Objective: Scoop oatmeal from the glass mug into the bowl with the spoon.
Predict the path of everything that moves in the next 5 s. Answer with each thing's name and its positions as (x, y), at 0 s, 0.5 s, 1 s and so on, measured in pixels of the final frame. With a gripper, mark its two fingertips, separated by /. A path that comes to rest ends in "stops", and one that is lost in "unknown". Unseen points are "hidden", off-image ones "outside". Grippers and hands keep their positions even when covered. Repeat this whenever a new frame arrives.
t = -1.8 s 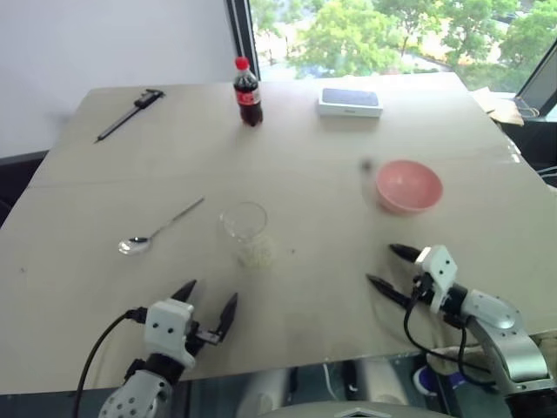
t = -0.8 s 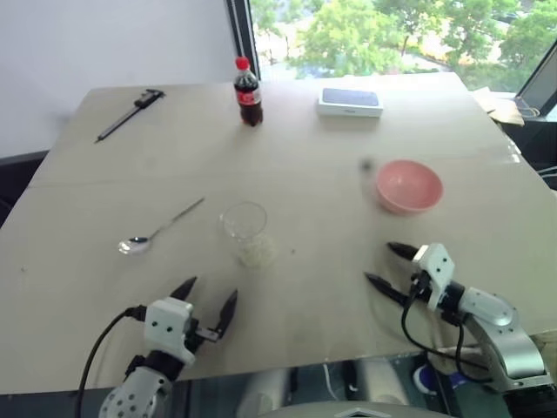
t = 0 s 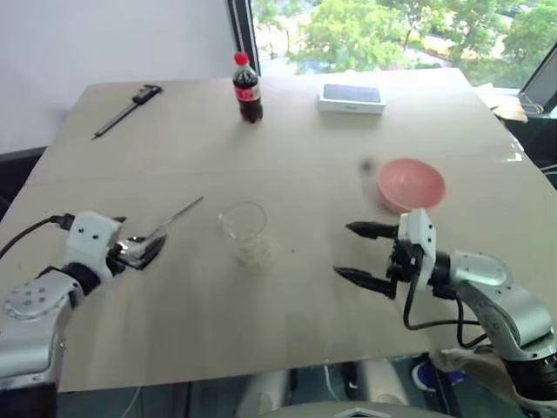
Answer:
metal spoon: (158, 231) (161, 229) (168, 232) (163, 221) (163, 145) (222, 120) (256, 128) (266, 135) stops
glass mug with oatmeal: (249, 235) (251, 234) (249, 236) (247, 236) (244, 237) (241, 239) (237, 240) stops
left gripper: (126, 218)/(167, 234) (141, 216)/(171, 237) (163, 231)/(171, 237) (162, 224)/(165, 226) (162, 149)/(165, 153) (218, 127)/(220, 131) (252, 132)/(254, 136) (260, 140)/(263, 145) (260, 140)/(263, 145) (259, 135)/(264, 145) (247, 132)/(259, 152)
right gripper: (346, 226)/(333, 267) (346, 228)/(333, 270) (346, 227)/(333, 270) (347, 221)/(335, 263) (366, 166)/(347, 196) (332, 111)/(309, 121) (301, 79)/(276, 80) (285, 79)/(265, 84) (284, 91)/(269, 98) (284, 91)/(275, 96) (288, 90)/(283, 94)

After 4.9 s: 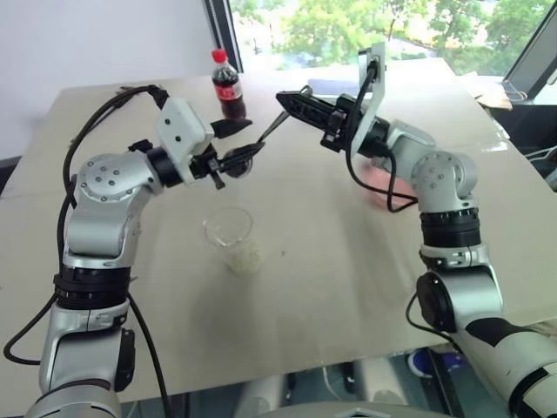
metal spoon: (264, 136) (292, 124) (320, 112) (323, 109) (325, 105) (313, 94) (302, 115) (292, 144) (288, 161) (300, 155) (321, 144)
glass mug with oatmeal: (237, 240) (237, 240) (237, 240) (237, 240) (227, 242) (243, 196) (256, 179) (267, 172) (275, 168) (282, 168) (295, 168)
left gripper: (253, 122)/(265, 143) (222, 172)/(234, 189) (191, 223)/(202, 236) (209, 212)/(217, 228) (212, 209)/(217, 216) (221, 169)/(225, 174) (233, 152)/(236, 157) (245, 143)/(247, 148) (254, 139)/(257, 144) (262, 141)/(265, 145) (273, 142)/(276, 146)
right gripper: (281, 91)/(276, 95) (314, 85)/(309, 88) (346, 79)/(343, 81) (350, 74)/(346, 76) (352, 70)/(348, 72) (342, 51)/(338, 54) (322, 75)/(318, 78) (301, 110)/(297, 114) (293, 131)/(289, 134) (313, 121)/(309, 123) (343, 107)/(339, 110)

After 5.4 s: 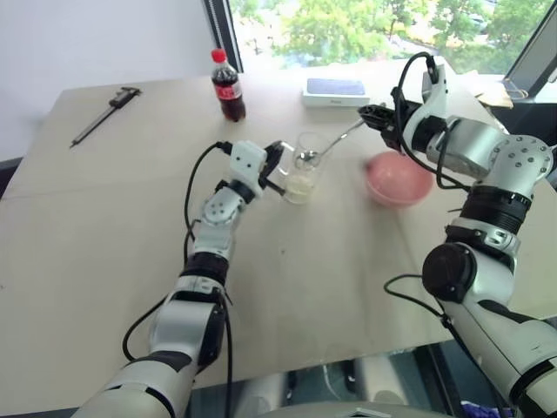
metal spoon: (335, 142) (354, 125) (371, 111) (405, 124) (431, 136) (424, 144) (404, 134) (351, 95) (323, 131) (308, 167) (305, 172)
glass mug with oatmeal: (304, 168) (308, 165) (313, 159) (307, 158) (301, 158) (296, 157) (295, 159) (299, 168) (298, 174) (298, 181) (295, 185)
left gripper: (280, 141)/(284, 145) (282, 138)/(286, 141) (286, 132)/(290, 137) (279, 132)/(283, 136) (272, 132)/(275, 136) (264, 134)/(269, 138) (264, 136)/(268, 141) (268, 145)/(272, 149) (268, 149)/(273, 154) (269, 158)/(273, 162) (266, 161)/(271, 165)
right gripper: (361, 107)/(358, 111) (385, 92)/(381, 95) (406, 79)/(402, 82) (441, 100)/(438, 103) (465, 114)/(462, 118) (443, 110)/(440, 113) (410, 101)/(407, 106) (380, 51)/(376, 55) (351, 73)/(344, 77) (343, 84)/(332, 88) (343, 82)/(332, 86)

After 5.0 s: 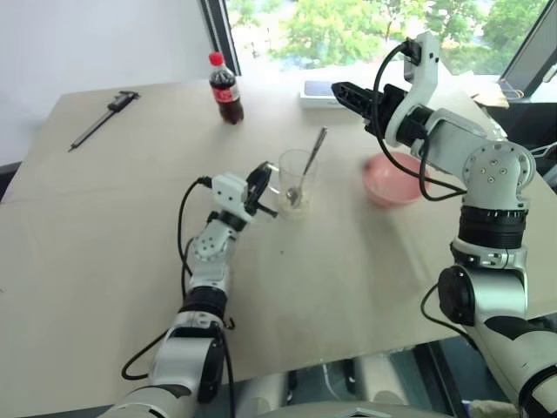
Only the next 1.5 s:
left gripper: (266, 161)/(271, 165) (264, 160)/(272, 176) (242, 180)/(263, 198) (222, 208)/(248, 224)
right gripper: (343, 82)/(332, 86) (344, 80)/(332, 84) (359, 117)/(346, 124) (378, 163)/(362, 174)

